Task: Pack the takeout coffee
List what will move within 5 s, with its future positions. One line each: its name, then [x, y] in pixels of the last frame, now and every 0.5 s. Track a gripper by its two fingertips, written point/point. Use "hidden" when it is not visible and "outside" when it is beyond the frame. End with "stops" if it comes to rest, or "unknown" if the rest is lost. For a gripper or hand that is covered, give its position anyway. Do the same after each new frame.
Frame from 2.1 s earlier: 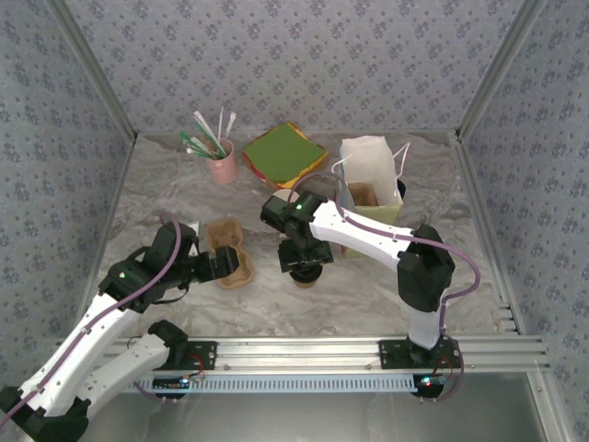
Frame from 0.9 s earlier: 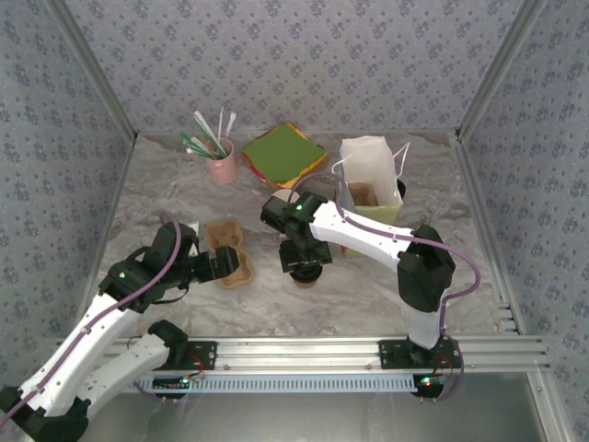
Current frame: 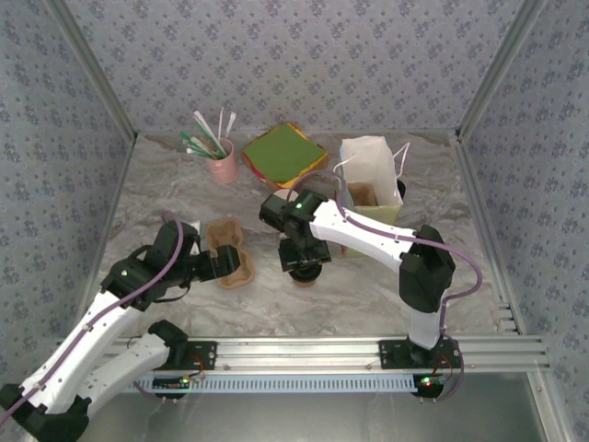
brown coffee cup with black lid: [305, 272] [309, 262] [320, 244] [336, 220] [355, 199] [372, 185] [373, 179] [367, 181] [366, 187] [368, 192] [368, 198]
robot's left gripper: [204, 267]/[235, 258] [213, 257]/[244, 250] [225, 249]/[254, 242] [234, 245]/[264, 239] [240, 242]/[270, 238] [244, 241]/[275, 237] [245, 240]/[276, 237] [244, 239]/[275, 238] stops
robot's right gripper: [293, 268]/[317, 263] [297, 261]/[322, 256] [309, 242]/[336, 238] [331, 214]/[359, 214] [352, 196]/[379, 200] [377, 178]/[402, 186] [369, 171]/[395, 177] [357, 173]/[382, 177] [355, 178]/[381, 180] [359, 189]/[383, 190] [358, 195]/[383, 195]

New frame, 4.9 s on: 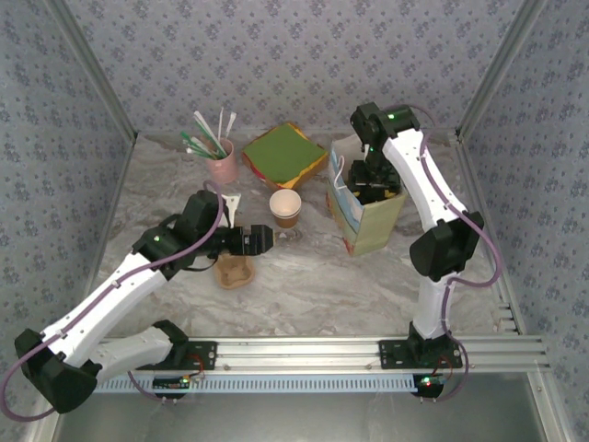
paper bag with white handles: [365, 194] [364, 194] [359, 200] [353, 211] [349, 219] stops
robot's left gripper: [241, 238]/[271, 237] [240, 241]/[270, 240] [240, 242]/[269, 242] [240, 245]/[270, 244] [240, 246]/[269, 244] [241, 247]/[270, 245] [241, 247]/[270, 245] [244, 249]/[273, 247] [257, 248]/[286, 248] stops
robot's right gripper: [359, 195]/[383, 195] [357, 198]/[381, 197] [348, 210]/[372, 208] [342, 227]/[367, 226] [338, 234]/[363, 233] stops

